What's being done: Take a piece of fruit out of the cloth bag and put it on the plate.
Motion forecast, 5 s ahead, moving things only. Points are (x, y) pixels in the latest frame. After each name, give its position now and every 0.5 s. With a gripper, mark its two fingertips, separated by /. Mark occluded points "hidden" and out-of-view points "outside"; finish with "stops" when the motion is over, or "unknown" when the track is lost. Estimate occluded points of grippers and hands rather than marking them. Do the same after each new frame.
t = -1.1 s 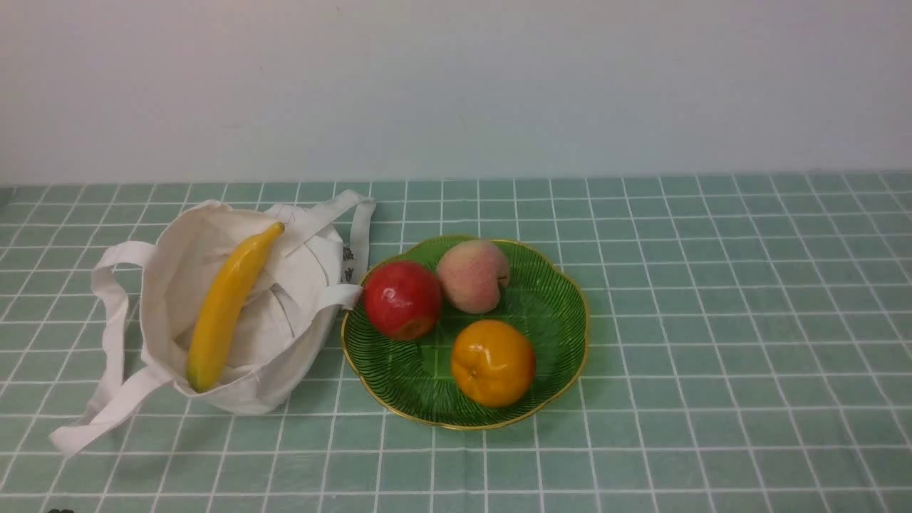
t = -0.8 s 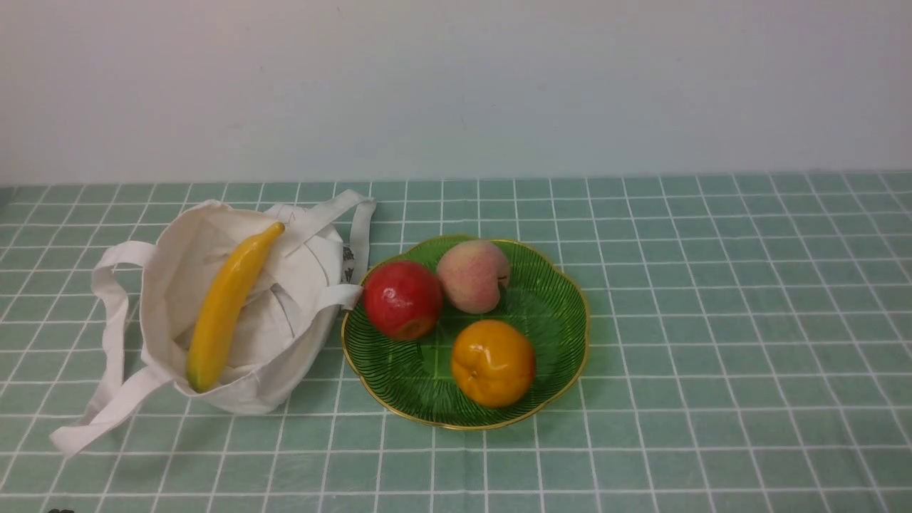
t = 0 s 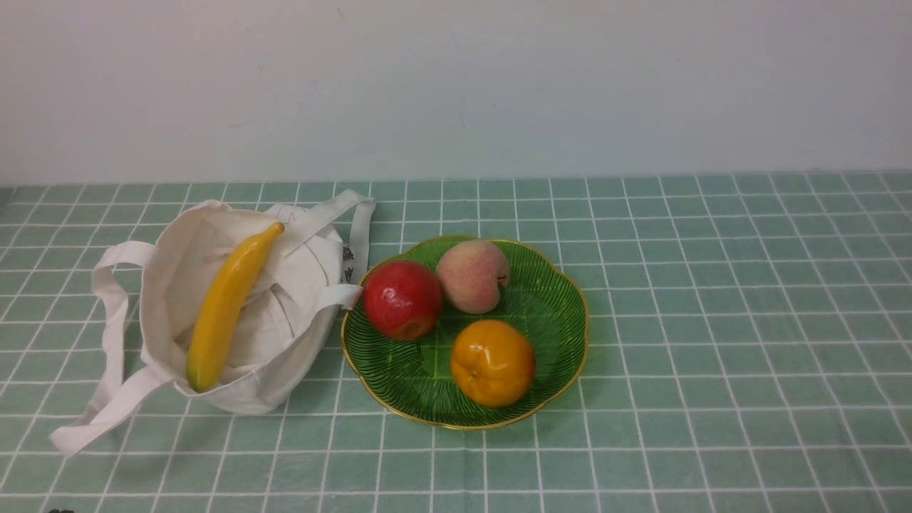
yellow banana: (225, 302) (225, 302) (225, 302) (225, 302) (225, 302) (225, 299) (224, 291) (222, 283) (300, 296) (383, 312) (466, 327)
robot's left gripper: outside outside outside (36, 417)/(36, 417) (210, 371)/(210, 371) (213, 314)/(222, 313) (192, 314)/(248, 316) (202, 315)/(236, 317) (305, 244)/(340, 248) (450, 306)/(481, 317) (425, 300)/(489, 325)

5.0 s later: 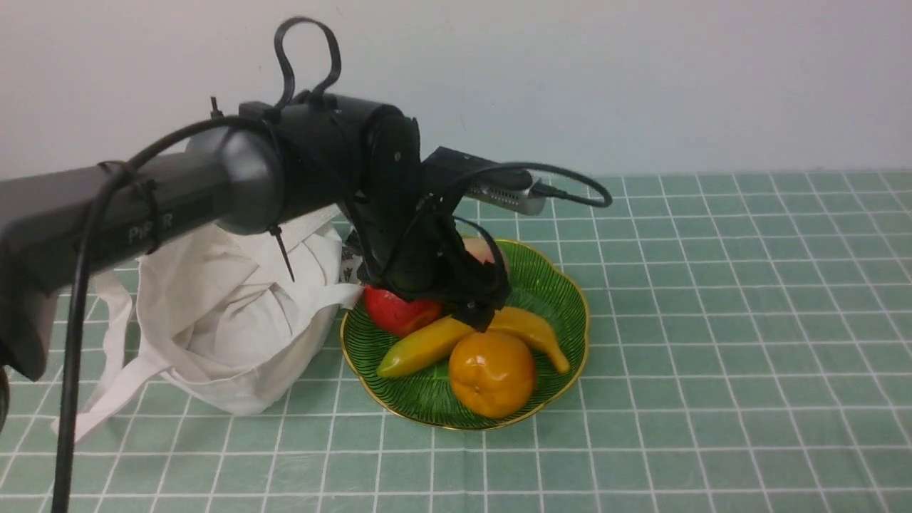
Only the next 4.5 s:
robot's left gripper: (422, 298)/(486, 323) (384, 198)/(384, 198) (284, 307)/(284, 307) (215, 462)/(215, 462) (188, 505)/(188, 505) outside outside outside stops

